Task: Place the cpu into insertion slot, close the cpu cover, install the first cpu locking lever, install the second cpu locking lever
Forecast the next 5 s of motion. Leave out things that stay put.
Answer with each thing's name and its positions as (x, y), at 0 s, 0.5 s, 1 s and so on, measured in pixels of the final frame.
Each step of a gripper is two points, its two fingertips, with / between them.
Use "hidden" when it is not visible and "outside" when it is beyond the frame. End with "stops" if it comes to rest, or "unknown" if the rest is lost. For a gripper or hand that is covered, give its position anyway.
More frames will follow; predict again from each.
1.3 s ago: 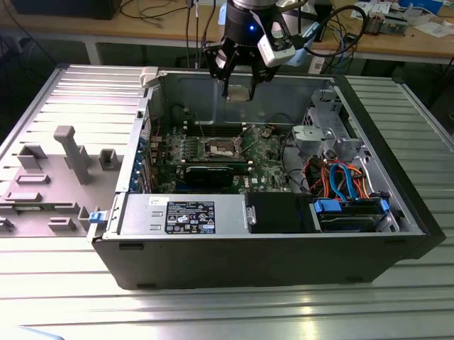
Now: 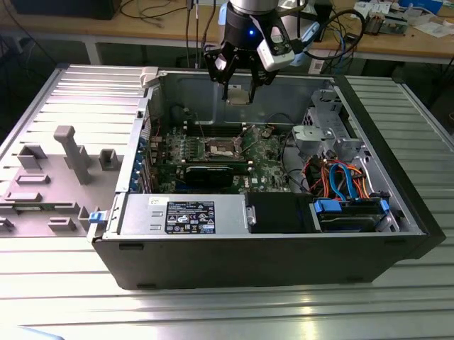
silver square CPU: (238, 97) (238, 97) (238, 98) (238, 100) (238, 102) (237, 103) (237, 105) (237, 106) stops
gripper: (249, 100)/(227, 99) (249, 101)/(227, 99) (248, 102)/(226, 100) (248, 103)/(226, 101) (248, 104)/(226, 103) (248, 105)/(226, 104) (248, 107)/(226, 106) (248, 108)/(226, 107) stops

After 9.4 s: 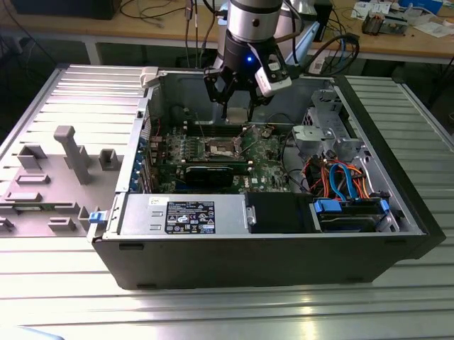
silver square CPU: (237, 115) (237, 116) (237, 117) (236, 118) (236, 121) (235, 123) (234, 123) (232, 123) (230, 123) (226, 123) (226, 123)
gripper: (247, 118)/(226, 117) (247, 119)/(226, 118) (247, 120)/(226, 118) (247, 120)/(225, 119) (247, 122)/(225, 121) (247, 125)/(225, 124) (245, 124)/(224, 123) (243, 124)/(222, 123) (241, 125)/(220, 124) (238, 125)/(217, 124) (236, 125)/(215, 124)

